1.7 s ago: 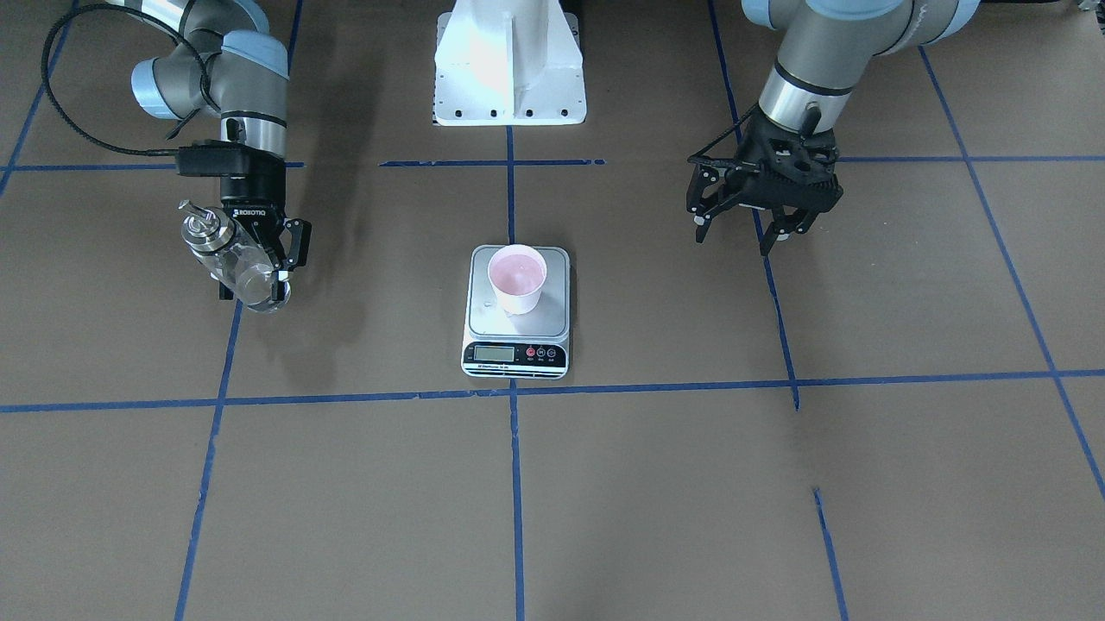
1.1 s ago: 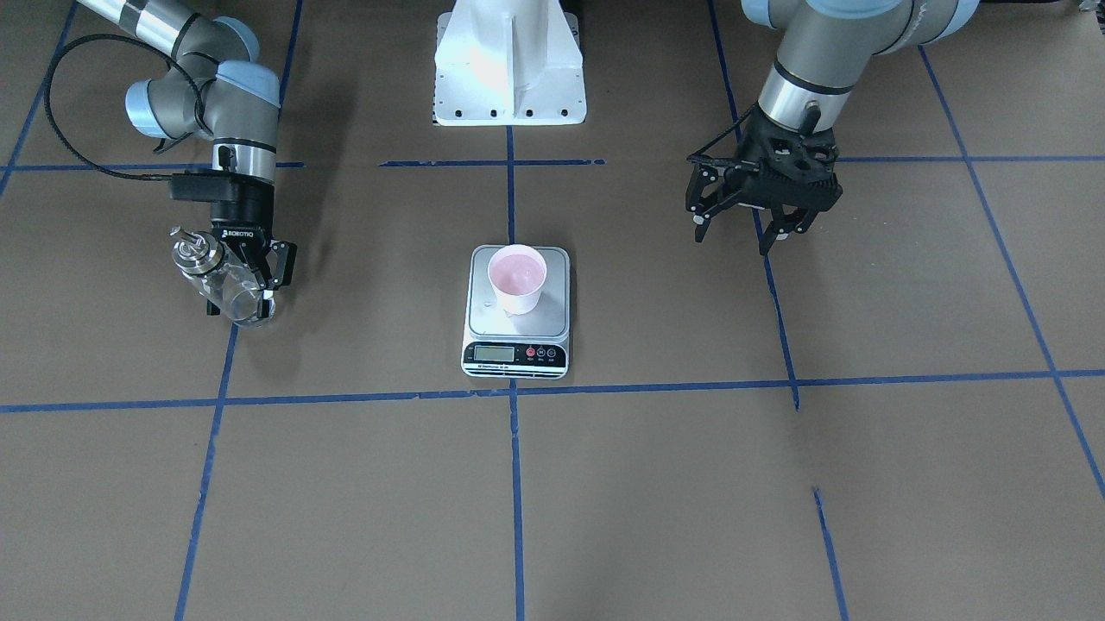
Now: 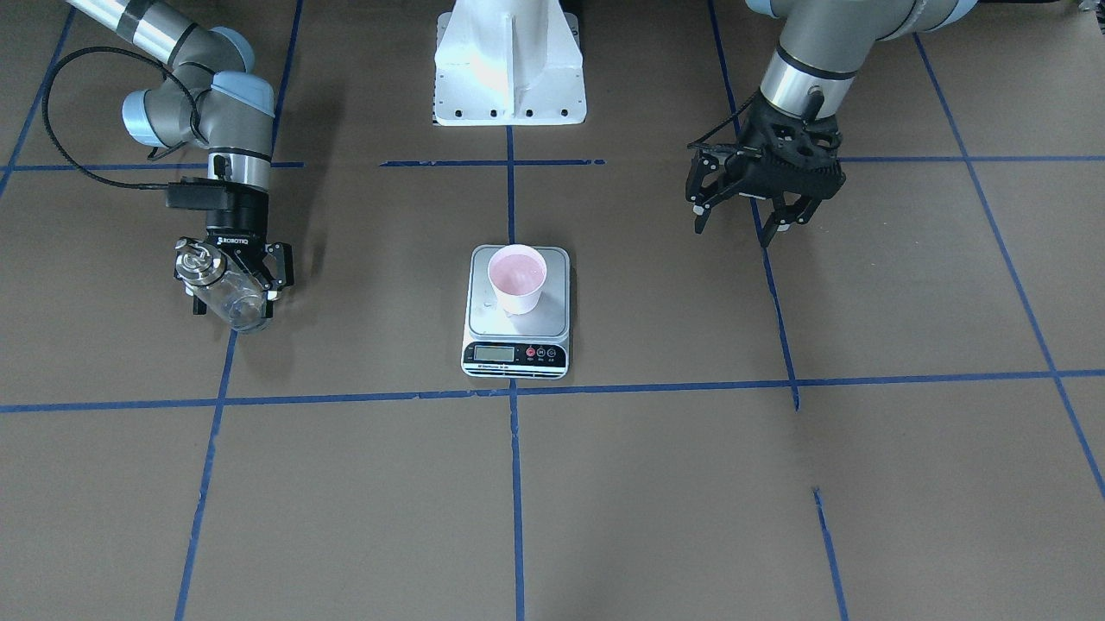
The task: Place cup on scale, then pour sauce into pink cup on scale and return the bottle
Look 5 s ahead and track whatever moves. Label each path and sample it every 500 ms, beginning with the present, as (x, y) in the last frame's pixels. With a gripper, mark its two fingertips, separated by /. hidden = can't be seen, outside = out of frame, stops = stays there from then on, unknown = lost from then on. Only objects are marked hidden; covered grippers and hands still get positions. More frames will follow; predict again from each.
robot's left gripper: (760, 242)/(700, 229) (763, 240)/(702, 227) (764, 240)/(704, 227) (764, 240)/(704, 227) (775, 243)/(715, 231) (867, 263)/(802, 249) (1005, 284)/(934, 267) outside/(1081, 286) outside outside outside
robot's right gripper: (268, 314)/(207, 310) (278, 307)/(218, 305) (281, 280)/(221, 280) (270, 252)/(210, 254) (232, 222)/(169, 227) (157, 232)/(90, 238) (26, 265)/outside outside outside outside outside

